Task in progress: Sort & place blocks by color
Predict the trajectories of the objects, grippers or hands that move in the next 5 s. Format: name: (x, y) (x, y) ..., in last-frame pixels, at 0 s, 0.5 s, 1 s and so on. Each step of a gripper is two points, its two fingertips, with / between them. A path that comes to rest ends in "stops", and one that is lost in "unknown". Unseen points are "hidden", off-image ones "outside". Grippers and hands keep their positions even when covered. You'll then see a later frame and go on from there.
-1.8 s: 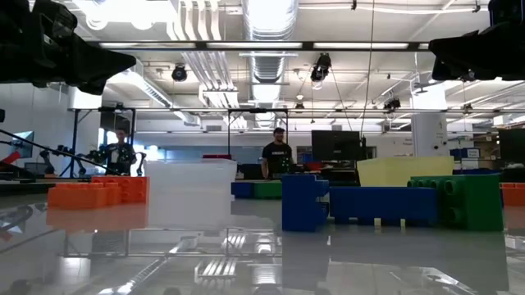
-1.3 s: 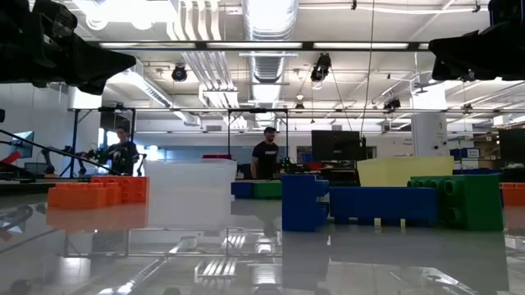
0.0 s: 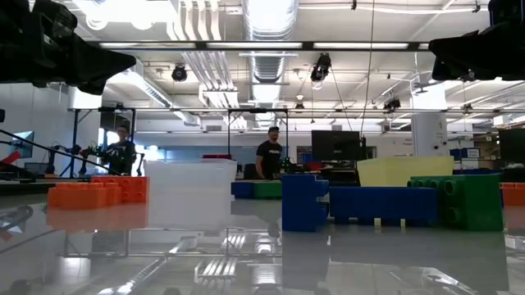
robot's left gripper: (134, 69)/(134, 69) (134, 69)/(134, 69) (134, 69)/(134, 69) (134, 53)/(134, 53) (135, 44)/(135, 44) (139, 54)/(139, 54) (141, 57)/(141, 57) (142, 61)/(142, 61) (147, 80)/(147, 79) (149, 87)/(149, 87) (150, 96)/(149, 96)
robot's right gripper: (430, 62)/(430, 62) (430, 62)/(430, 62) (431, 62)/(431, 62) (429, 61)/(429, 61) (418, 47)/(418, 47) (419, 7)/(419, 7) (398, 19)/(398, 19) (359, 28)/(359, 28) (310, 54)/(310, 54) (322, 106)/(322, 106) (322, 135)/(326, 136)

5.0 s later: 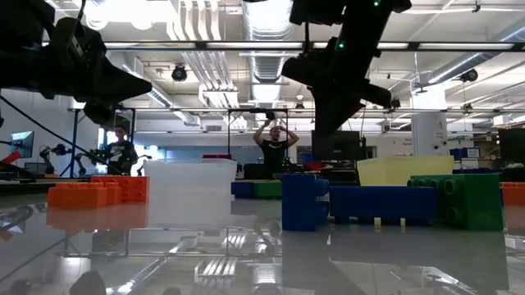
small green block: hidden hidden hidden hidden hidden hidden (317, 143) (364, 148) hidden hidden hidden
robot's left gripper: (150, 96)/(149, 96) (150, 93)/(150, 93) (152, 96)/(152, 95) (154, 98)/(154, 98) (154, 97)/(154, 97) (154, 98)/(154, 97) (154, 100)/(154, 99) (156, 103)/(156, 102) (156, 107)/(156, 106) (157, 105)/(157, 105) (162, 80)/(162, 80)
robot's right gripper: (322, 135)/(326, 136) (310, 143)/(333, 147) (295, 147)/(321, 152) (302, 179)/(328, 179) (308, 185)/(325, 184) (311, 186)/(323, 185) (310, 139)/(321, 139) (361, 124)/(371, 123) (389, 156)/(400, 156) (384, 165)/(399, 165) (370, 137)/(383, 138)

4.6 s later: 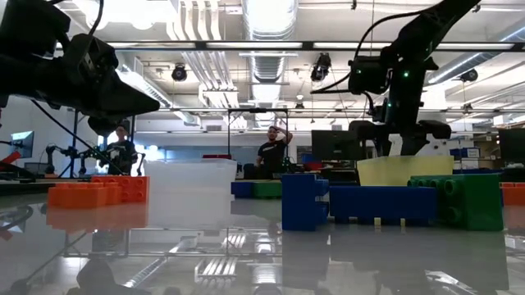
robot's left gripper: (157, 105)/(157, 105) (163, 70)/(163, 70) outside (210, 46)/(210, 46) (155, 84)/(155, 84) (133, 141)/(133, 141) (129, 156)/(126, 155) (137, 159)/(130, 162) (140, 171)/(135, 175) (146, 180)/(142, 185) (146, 181)/(143, 184)
robot's right gripper: (384, 164)/(399, 164) (368, 128)/(379, 129) (351, 91)/(353, 94) (354, 72)/(354, 74) (360, 60)/(359, 62) (361, 63)/(360, 65) stops

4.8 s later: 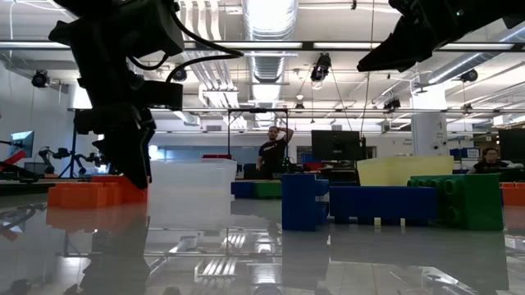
orange block: (121, 189) (121, 189) (129, 176) (151, 136) (171, 78) (92, 43) (30, 26) hidden hidden hidden hidden
robot's left gripper: (146, 180)/(143, 184) (146, 181)/(144, 183) (155, 169)/(154, 170) (172, 132)/(171, 132) (198, 70)/(197, 66) (161, 46)/(158, 36) outside outside outside outside outside

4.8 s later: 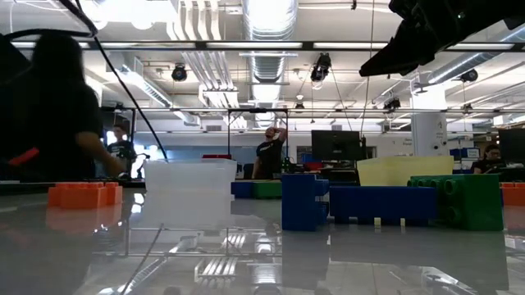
robot's left gripper: outside outside outside outside (167, 100)/(172, 91) (275, 114)/(286, 109) (269, 160)/(284, 159) (244, 169)/(261, 168) (242, 176)/(259, 175) stops
robot's right gripper: (364, 68)/(362, 71) (364, 68)/(362, 71) (364, 69)/(362, 72) (367, 78)/(365, 80) (361, 67)/(360, 71) (357, 54)/(355, 58) (353, 40)/(352, 43) stops

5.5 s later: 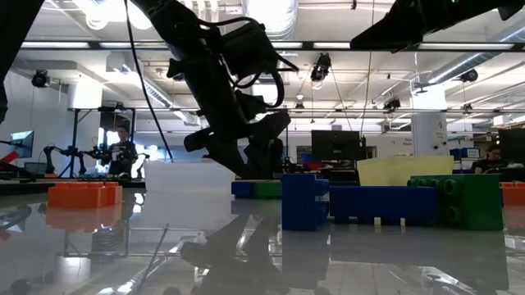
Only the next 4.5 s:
blue block: (243, 189) (243, 189) (244, 188) (232, 139) (197, 115) (181, 137) (183, 164) (185, 185) stops
green block: (270, 190) (272, 190) (285, 190) (291, 190) stops
robot's left gripper: (246, 175)/(263, 174) (245, 181)/(262, 180) (246, 193)/(260, 193) (249, 144)/(258, 142) (208, 115)/(209, 113) (190, 143)/(187, 142) (191, 167)/(189, 167) (195, 148)/(195, 148) (237, 57)/(238, 52) (228, 14)/outside
robot's right gripper: (354, 42)/(352, 45) (354, 42)/(352, 45) (354, 43)/(353, 46) (355, 44)/(353, 47) (354, 43)/(353, 46) (353, 40)/(352, 43) (354, 41)/(352, 43) (354, 43)/(353, 46) (353, 62)/(354, 71) (337, 89)/(337, 93)

